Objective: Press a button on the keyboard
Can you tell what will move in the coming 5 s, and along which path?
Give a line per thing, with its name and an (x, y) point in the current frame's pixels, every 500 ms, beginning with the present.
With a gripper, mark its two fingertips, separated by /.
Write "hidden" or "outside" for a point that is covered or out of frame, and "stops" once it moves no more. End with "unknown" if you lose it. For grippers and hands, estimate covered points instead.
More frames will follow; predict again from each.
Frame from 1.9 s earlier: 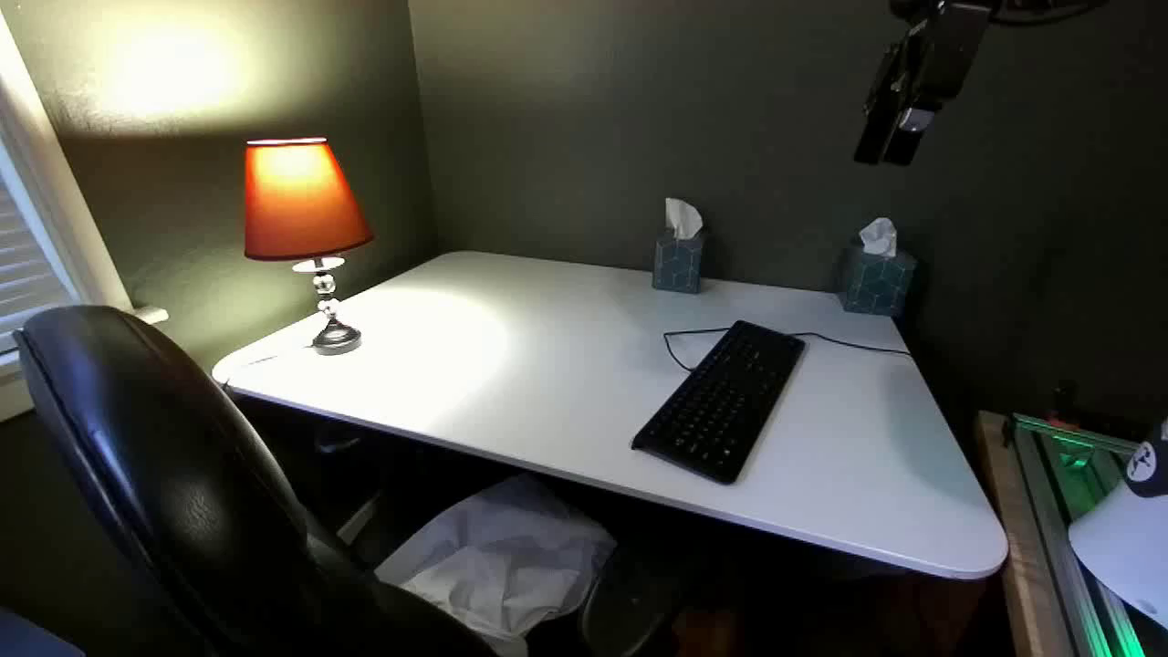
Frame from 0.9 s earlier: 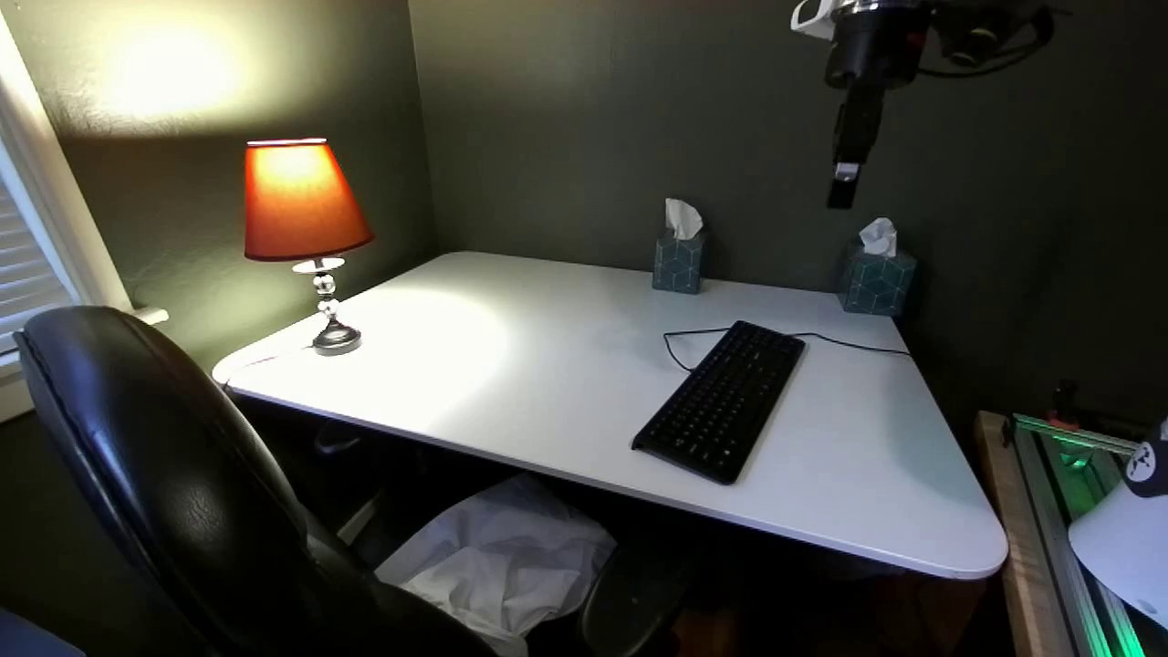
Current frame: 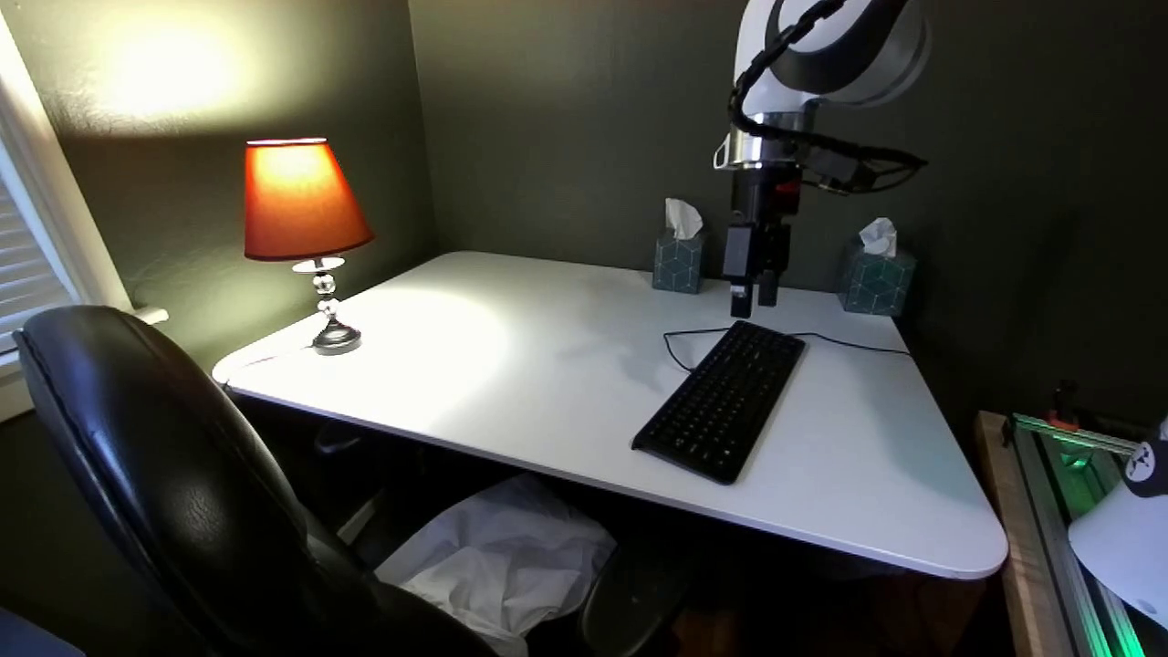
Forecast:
gripper: (765, 307)/(742, 318) (764, 342)/(741, 359) (760, 367)/(742, 380) (744, 391)/(740, 393) (730, 402)/(730, 402) (724, 409)/(724, 409) (724, 411)/(724, 411) (727, 414)/(727, 414) stops

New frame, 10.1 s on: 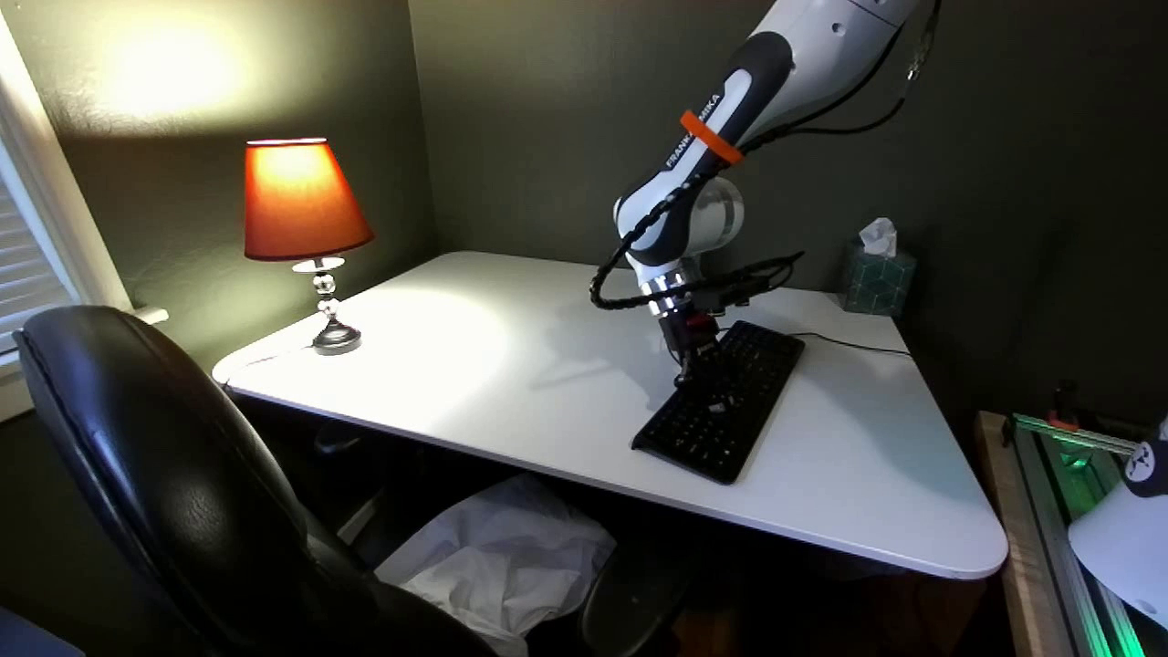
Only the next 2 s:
gripper: (732, 425)/(731, 425) (726, 417)/(726, 417) (719, 403)/(710, 410) (715, 379)/(689, 397) (712, 357)/(683, 378)

